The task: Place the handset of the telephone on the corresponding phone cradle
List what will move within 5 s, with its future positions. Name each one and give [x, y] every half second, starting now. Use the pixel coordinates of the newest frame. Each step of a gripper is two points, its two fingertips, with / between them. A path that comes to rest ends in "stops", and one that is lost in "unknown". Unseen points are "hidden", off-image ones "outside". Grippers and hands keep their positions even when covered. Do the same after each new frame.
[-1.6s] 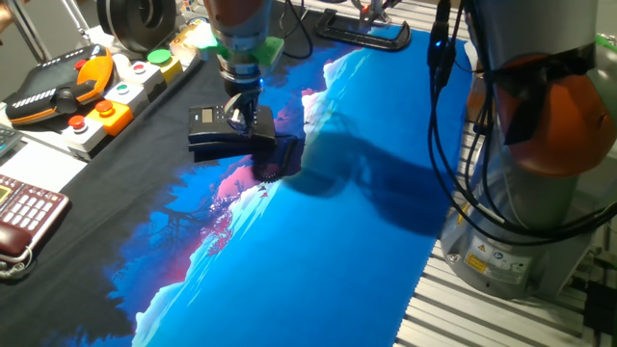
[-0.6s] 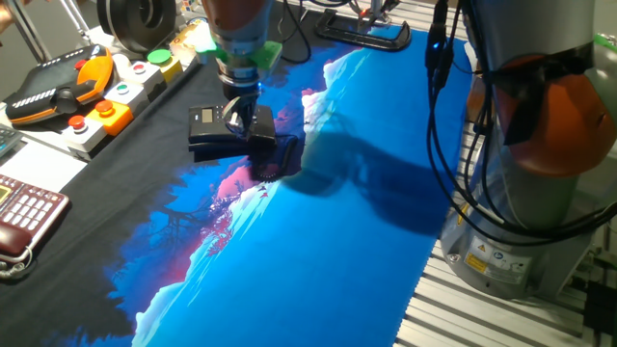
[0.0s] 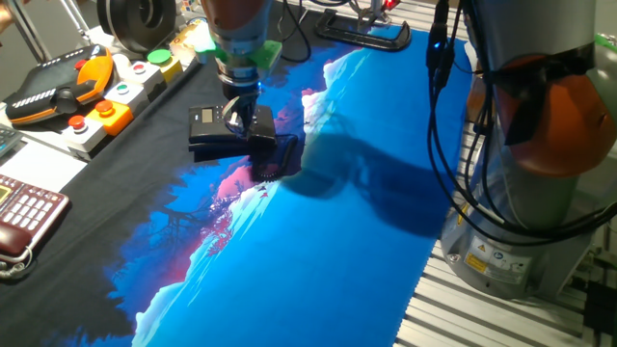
gripper: [244, 135]/[244, 135] [244, 137]/[244, 137] [246, 135]/[246, 135] [252, 126]/[252, 126] [253, 125]/[253, 125] [250, 126]/[250, 126] [246, 134]/[246, 134] [246, 137]/[246, 137] stops

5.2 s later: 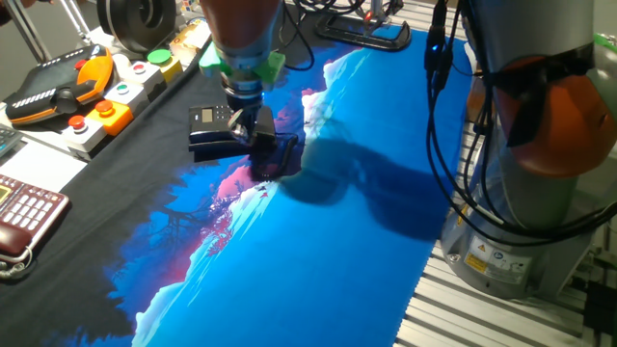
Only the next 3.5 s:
gripper: [247, 141]/[247, 141] [250, 142]/[251, 142] [255, 134]/[255, 134] [258, 126]/[258, 126] stops

